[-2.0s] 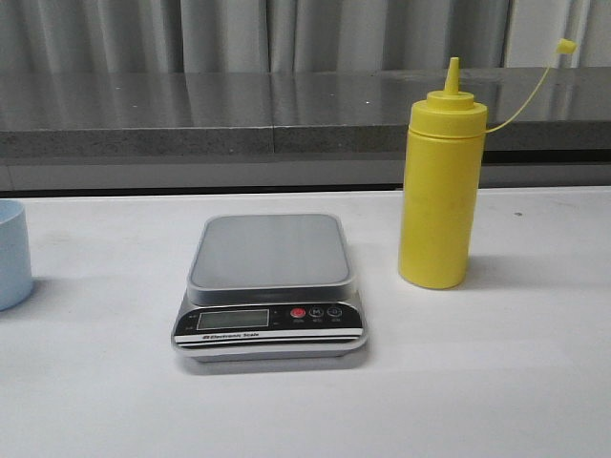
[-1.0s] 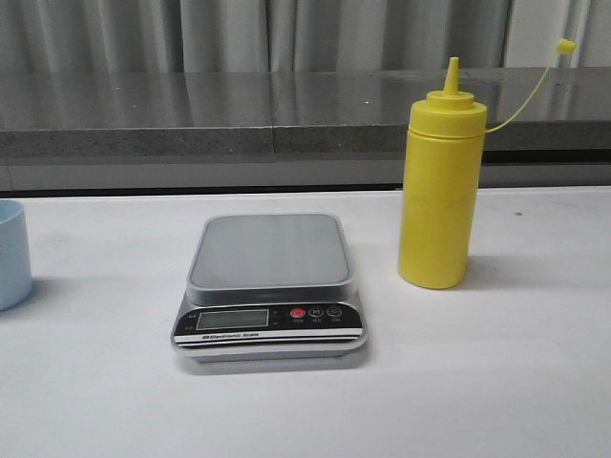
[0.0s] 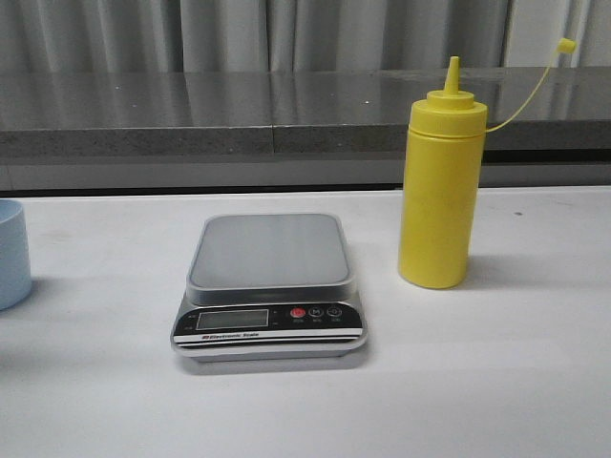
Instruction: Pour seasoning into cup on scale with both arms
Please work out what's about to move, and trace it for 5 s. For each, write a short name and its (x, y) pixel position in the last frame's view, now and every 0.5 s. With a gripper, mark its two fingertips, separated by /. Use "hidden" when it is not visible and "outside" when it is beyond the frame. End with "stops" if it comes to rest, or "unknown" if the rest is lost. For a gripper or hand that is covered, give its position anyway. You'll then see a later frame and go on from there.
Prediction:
light blue cup: (0, 254) (0, 254) (0, 254) (0, 254) (0, 253) (22, 236) (131, 168) (233, 156) (261, 198) (262, 203) (267, 205)
robot's left gripper: outside outside outside outside outside outside (42, 89)/(46, 89) (204, 121)/(207, 121) (231, 162)/(233, 162) (231, 167)/(234, 167) (213, 162)/(261, 158)

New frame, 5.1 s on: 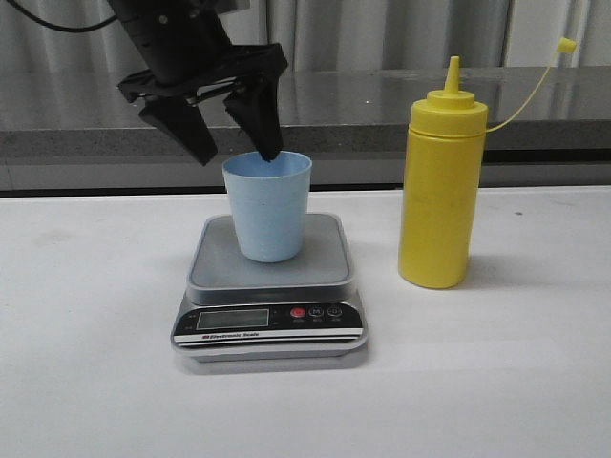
robot's left gripper: (214, 149)/(266, 143) (161, 34)/(217, 21) outside outside stops
robot's right gripper: outside outside outside outside outside outside outside outside outside outside (525, 171)/(601, 164)

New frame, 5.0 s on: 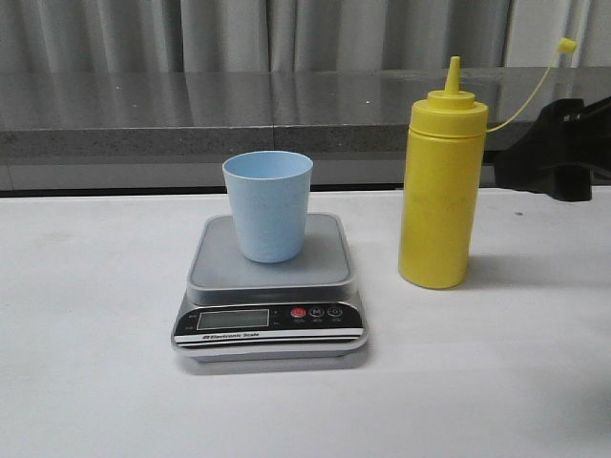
yellow squeeze bottle: (441, 187) (441, 187) (441, 187) (441, 187) (441, 187) (424, 156) (407, 125) (400, 107) (391, 107) (391, 110) (387, 104)
robot's right gripper: (525, 171)/(601, 164) (469, 182)/(536, 175) (450, 201)/(514, 196) (427, 187)/(488, 183) (406, 183)/(464, 180) (410, 187)/(457, 184) (376, 142)/(420, 125) (381, 140)/(407, 99) (381, 134)/(384, 81) (388, 136)/(370, 85) (385, 135)/(371, 83)

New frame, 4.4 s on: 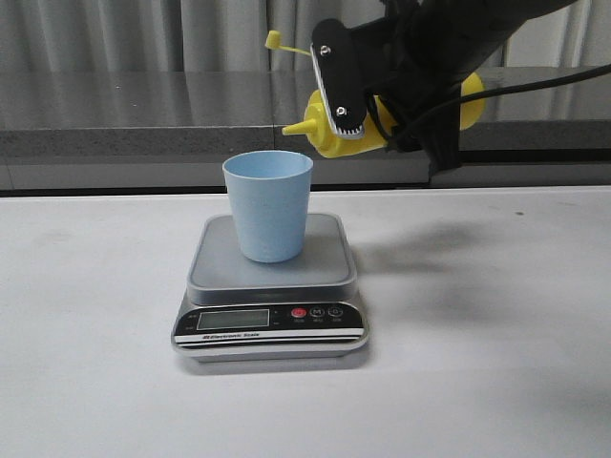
yellow squeeze bottle: (391, 112) (388, 105) (384, 99) (438, 52) (450, 63) (444, 106) (439, 150) (432, 184) (430, 184) (433, 185) (436, 187)
robot's right gripper: (391, 138)/(375, 87) (386, 135)/(370, 83) (377, 129)/(373, 75) (410, 67)/(443, 25) (414, 70)/(462, 52) (440, 133)/(493, 124) (410, 169)/(458, 160) (397, 188)/(443, 182) (393, 189)/(442, 182) (389, 186)/(446, 179) (416, 183)/(477, 175)

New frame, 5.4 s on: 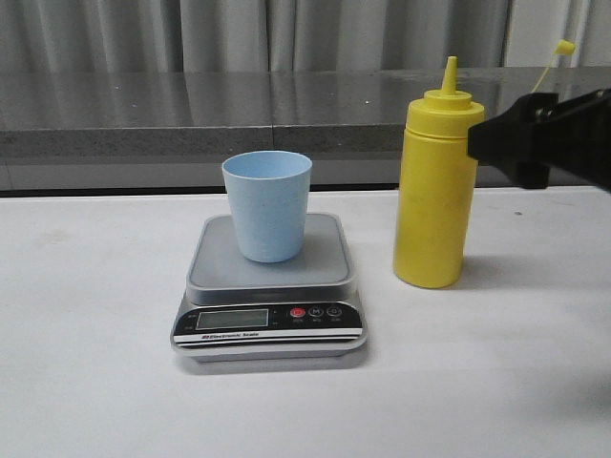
robot's right gripper: (491, 140)/(564, 137) outside outside stops

